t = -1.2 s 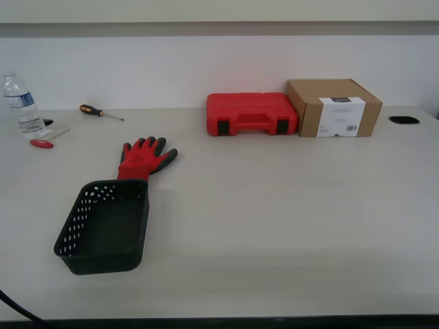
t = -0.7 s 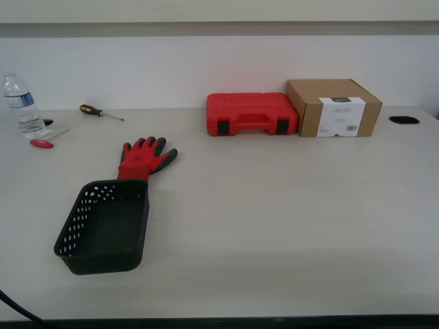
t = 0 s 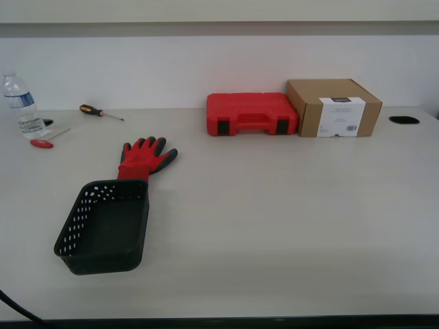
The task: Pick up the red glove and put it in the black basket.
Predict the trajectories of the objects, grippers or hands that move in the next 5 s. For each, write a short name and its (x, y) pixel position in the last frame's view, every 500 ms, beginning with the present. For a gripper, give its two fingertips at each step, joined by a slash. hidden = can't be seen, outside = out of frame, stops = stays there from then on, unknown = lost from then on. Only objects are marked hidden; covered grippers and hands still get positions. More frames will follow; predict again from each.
red and black work glove: (143, 160) (143, 160) (143, 160) (143, 160) (143, 160) (144, 160) (137, 136) (130, 112) (99, 175) (105, 195) (121, 198)
black plastic basket: (104, 227) (104, 227) (104, 227) (104, 227) (104, 227) (104, 227) (104, 227) (104, 227) (104, 227) (110, 219) (116, 211)
robot's left gripper: outside (81, 47)/(81, 47) (124, 118)/(124, 118) (135, 141)/(135, 141) (127, 145)/(146, 143) (133, 183)/(147, 181) (141, 175)/(141, 175) (129, 108)/(129, 108) (91, 177)/(92, 177) (105, 207)/(105, 207) (118, 215)/(118, 215)

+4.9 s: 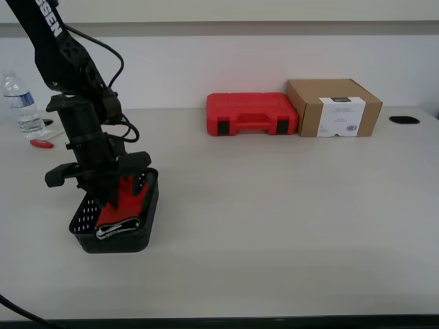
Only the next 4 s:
robot's left gripper: (119, 207)/(119, 207) (117, 211)/(125, 209) (117, 177)/(127, 174) (106, 79)/(139, 70) (114, 70)/(132, 64) (122, 67)/(124, 67) (113, 70)/(134, 64) (107, 71)/(140, 62) (111, 70)/(136, 64)

